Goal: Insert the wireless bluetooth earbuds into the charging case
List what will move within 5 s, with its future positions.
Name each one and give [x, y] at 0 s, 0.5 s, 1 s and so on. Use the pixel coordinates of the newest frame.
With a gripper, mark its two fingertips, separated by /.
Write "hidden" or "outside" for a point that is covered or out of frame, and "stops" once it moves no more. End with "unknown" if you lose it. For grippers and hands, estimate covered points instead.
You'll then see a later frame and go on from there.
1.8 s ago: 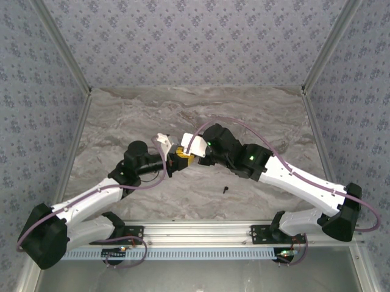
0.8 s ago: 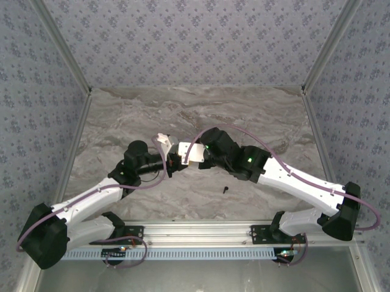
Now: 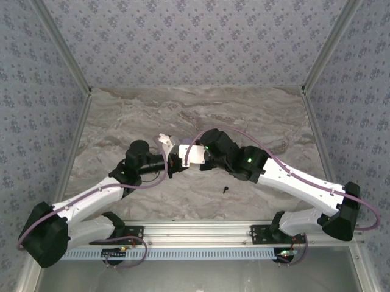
robot's left gripper: [192, 155]/[194, 157] [193, 156]/[194, 159] [193, 158]/[194, 160] [193, 158]/[194, 160] [193, 159]/[194, 161] [193, 158]/[195, 161] [194, 157]/[195, 159] [194, 153]/[195, 156] [195, 151]/[196, 154] [196, 149]/[197, 152] [195, 147]/[197, 150]
robot's right gripper: [194, 151]/[195, 145] [195, 153]/[196, 147] [194, 154]/[194, 149] [196, 154]/[196, 149] [195, 155]/[195, 149] [191, 156]/[192, 151] [193, 155]/[194, 149] [193, 151]/[194, 145] [193, 149]/[195, 142] [192, 144]/[196, 134] [204, 132]/[214, 120]

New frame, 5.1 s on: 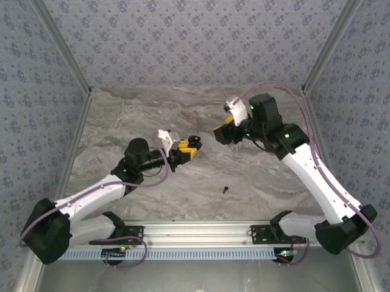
black round charging case: [194, 142] [186, 145] [186, 148] [185, 149] [185, 149] [189, 146] [193, 142] stops
black earbud: [225, 190] [225, 190] [225, 190] [225, 190] [224, 182] hidden hidden hidden hidden hidden hidden
robot's left gripper: [194, 146]/[195, 149] [186, 149]/[188, 152] [185, 152]/[187, 155] [184, 153]/[186, 156] [184, 153]/[186, 156] [189, 150]/[190, 153] [192, 146]/[193, 149] stops
robot's right gripper: [214, 131]/[226, 122] [225, 177]/[237, 178] [223, 187]/[232, 188] [222, 187]/[228, 188] [224, 183]/[228, 183] [218, 137]/[222, 137] [200, 134]/[204, 134] [197, 137]/[201, 136] [195, 139]/[199, 139] [193, 141]/[201, 140] [202, 133]/[218, 131]

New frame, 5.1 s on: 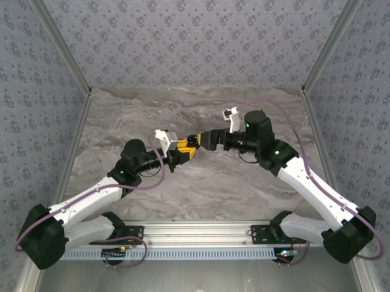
black round charging case: [193, 141] [193, 142] [193, 143] [189, 148] [187, 156] [186, 159] stops
robot's left gripper: [193, 145]/[195, 148] [194, 145]/[195, 148] [194, 146]/[195, 149] [190, 147]/[192, 148] [188, 157]/[191, 156] [185, 162]/[191, 161] [168, 148]/[182, 148] [117, 144]/[137, 141] [114, 142]/[134, 141] [113, 144]/[132, 143] [111, 140]/[132, 138]
robot's right gripper: [198, 137]/[213, 134] [186, 142]/[195, 138] [191, 143]/[198, 137] [225, 133]/[246, 134] [234, 143]/[255, 146] [235, 142]/[257, 146] [256, 132]/[279, 137] [269, 151]/[291, 156] [258, 144]/[278, 145] [259, 140]/[279, 141] [258, 140]/[279, 141]

